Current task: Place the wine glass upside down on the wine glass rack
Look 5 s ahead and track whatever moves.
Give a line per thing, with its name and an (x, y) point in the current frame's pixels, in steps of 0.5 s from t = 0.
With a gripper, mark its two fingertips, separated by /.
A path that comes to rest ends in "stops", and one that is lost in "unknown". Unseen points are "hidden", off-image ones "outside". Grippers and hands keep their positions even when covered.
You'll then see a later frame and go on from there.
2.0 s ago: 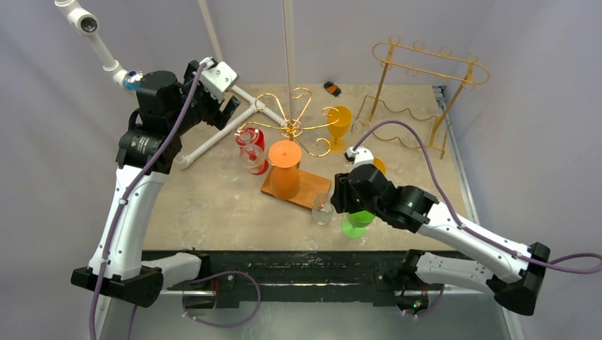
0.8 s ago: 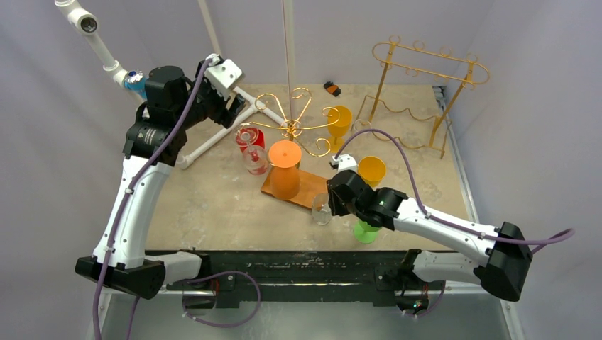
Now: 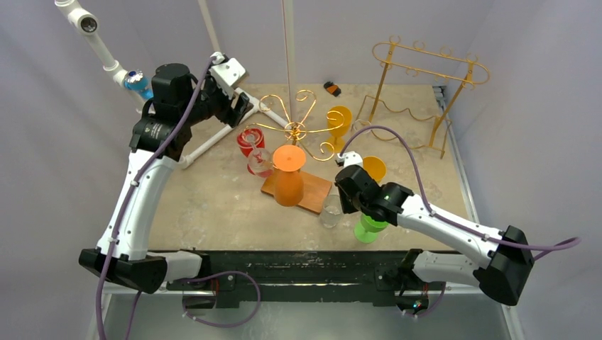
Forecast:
clear ribbed wine glass: (331, 210) (336, 210) (334, 211) (332, 211) (346, 187) (374, 150) (342, 113) (297, 91) (288, 88) (279, 93) (273, 95)
robot's left gripper: (237, 87)/(253, 104) (240, 89)/(256, 106) (239, 89)/(254, 106) (238, 89)/(253, 106) (232, 83)/(252, 106) (232, 72)/(256, 100) (249, 74)/(268, 99) (254, 79)/(270, 104) (260, 78)/(271, 96) (264, 85)/(272, 100) (266, 88)/(267, 90)
robot's right gripper: (344, 200)/(344, 200) (346, 199)/(347, 199) (341, 203)/(349, 200) (343, 203)/(344, 203) (358, 181)/(359, 180) (400, 142)/(402, 142) (351, 90)/(352, 90) (319, 76)/(320, 75) (307, 84)/(307, 84) (301, 85)/(302, 85) (295, 88)/(296, 88)

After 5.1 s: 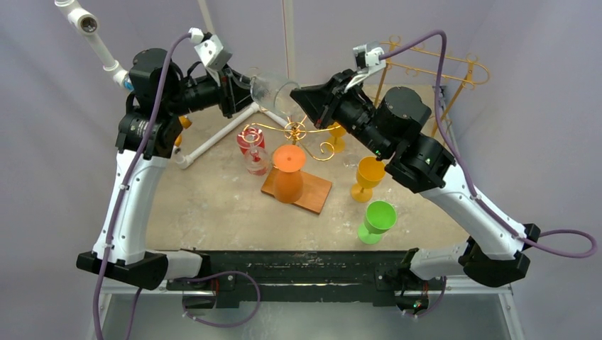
clear ribbed wine glass: (272, 95) (262, 106) (260, 109) (256, 113) (252, 112) (250, 109) (279, 109) (317, 120) (343, 142) (345, 152) (340, 155)
robot's left gripper: (263, 87)/(265, 90) (250, 86)/(252, 92) (250, 85)/(252, 90) (250, 87)/(252, 91) (245, 81)/(247, 85) (243, 80)/(245, 84) (237, 69)/(247, 89) (230, 60)/(252, 103) (230, 64)/(253, 105) (242, 76)/(260, 114) (242, 78)/(260, 116)
robot's right gripper: (293, 90)/(294, 90) (279, 117)/(299, 105) (288, 119)/(313, 99) (249, 130)/(275, 112) (248, 130)/(273, 111) (242, 133)/(264, 115) (248, 136)/(266, 122) (312, 140)/(332, 127) (331, 167)/(352, 154) (335, 171)/(356, 159) (331, 174)/(351, 161)

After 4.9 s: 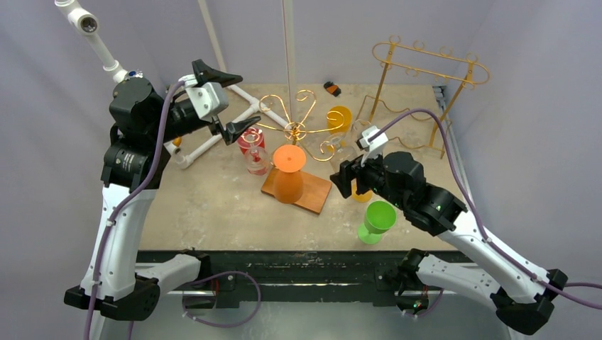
clear ribbed wine glass: (341, 155) (335, 155) (329, 157) (325, 158) (323, 160) (325, 163) (326, 163) (327, 163) stops
robot's left gripper: (242, 78)/(260, 116) (241, 79)/(260, 117) (241, 79)/(260, 117) (241, 79)/(259, 117) (241, 79)/(259, 117) (242, 78)/(260, 115) (242, 79)/(260, 116) (242, 79)/(260, 116) (241, 79)/(259, 115) (252, 87)/(266, 117) (260, 87)/(273, 113)
robot's right gripper: (332, 174)/(353, 162) (325, 171)/(345, 157) (319, 171)/(337, 156) (317, 174)/(335, 158) (313, 177)/(330, 160) (314, 181)/(329, 163) (311, 179)/(327, 162) (311, 180)/(327, 162) (316, 178)/(332, 162) stops

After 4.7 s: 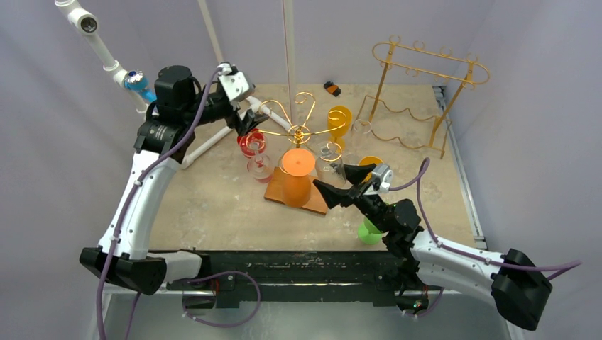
clear ribbed wine glass: (330, 161) (331, 161) (331, 162) (332, 161) (336, 159) (339, 159) (343, 159) (348, 157) (348, 155) stops
orange goblet: (296, 178) (297, 178) (298, 179) (300, 179) (304, 180) (307, 179) (311, 181) (316, 184) stops
clear round wine glass: (259, 161) (259, 161) (260, 161) (260, 162) (263, 165) (265, 166) (265, 168) (267, 172) (268, 176) stops
robot's left gripper: (255, 87)/(269, 115) (262, 88)/(275, 114) (264, 89)/(274, 110) (262, 90)/(270, 107) (261, 89)/(270, 106) (261, 92)/(267, 103) (262, 95)/(267, 103) (262, 95)/(267, 104) (262, 93)/(268, 105) (264, 97)/(270, 109) (261, 91)/(269, 107)
robot's right gripper: (316, 179)/(332, 163) (317, 178)/(333, 162) (318, 180)/(333, 164) (317, 179)/(332, 163) (321, 175)/(337, 160) (323, 176)/(339, 161) (330, 174)/(346, 161) (331, 172)/(347, 161) (331, 169)/(349, 160) (331, 169)/(353, 160) (340, 167)/(359, 156)

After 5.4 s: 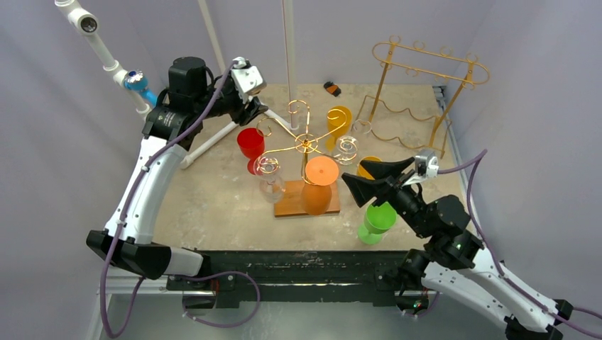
clear ribbed wine glass: (345, 152) (345, 154) (345, 155) (345, 154) (345, 154) (344, 157) (340, 162) (337, 165) stops
orange goblet: (319, 186) (319, 186) (319, 186) (319, 186) (320, 187) (314, 186) (306, 184) (300, 183) stops
clear round wine glass: (271, 180) (271, 179) (270, 179) (270, 180) (270, 180) (268, 175) (265, 168) (263, 162) stops
robot's left gripper: (260, 91)/(268, 107) (261, 97)/(267, 111) (258, 96)/(269, 121) (264, 107)/(274, 132) (264, 113)/(273, 138) (264, 109)/(273, 132) (269, 104)/(278, 127) (276, 98)/(284, 121) (278, 91)/(288, 118) (272, 71)/(288, 101) (289, 80)/(302, 107)
robot's right gripper: (343, 173)/(360, 161) (346, 153)/(365, 144) (330, 106)/(357, 102) (329, 89)/(354, 85) (326, 101)/(344, 96) (330, 109)/(341, 107) (334, 115)/(344, 113) (341, 118)/(350, 116) stops

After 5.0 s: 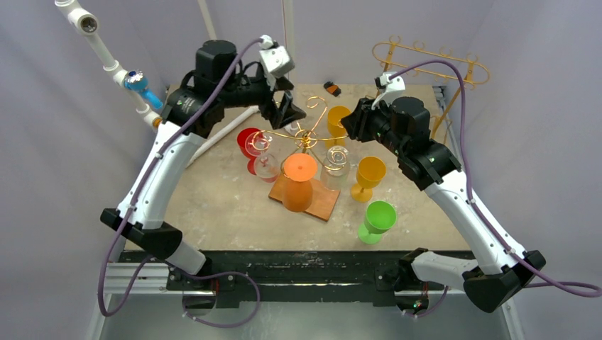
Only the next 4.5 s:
clear ribbed wine glass: (336, 166) (336, 166) (336, 166) (335, 166) (335, 166) (335, 166) (334, 165) (331, 165) (327, 171) (325, 173)
robot's left gripper: (293, 86)/(306, 113) (306, 118)/(313, 141) (305, 126)/(308, 137) (307, 131)/(308, 137) (306, 132)/(308, 137) (307, 132)/(308, 137) (306, 132)/(307, 137) (303, 129)/(305, 134) (302, 132)/(303, 137) (301, 135)/(302, 140)
robot's right gripper: (341, 120)/(350, 119) (342, 120)/(351, 119) (345, 121)/(352, 120) (349, 126)/(356, 125) (340, 115)/(352, 113) (324, 106)/(337, 103) (322, 104)/(330, 102) (335, 109)/(341, 108) (345, 120)/(350, 119) (336, 107)/(342, 105)

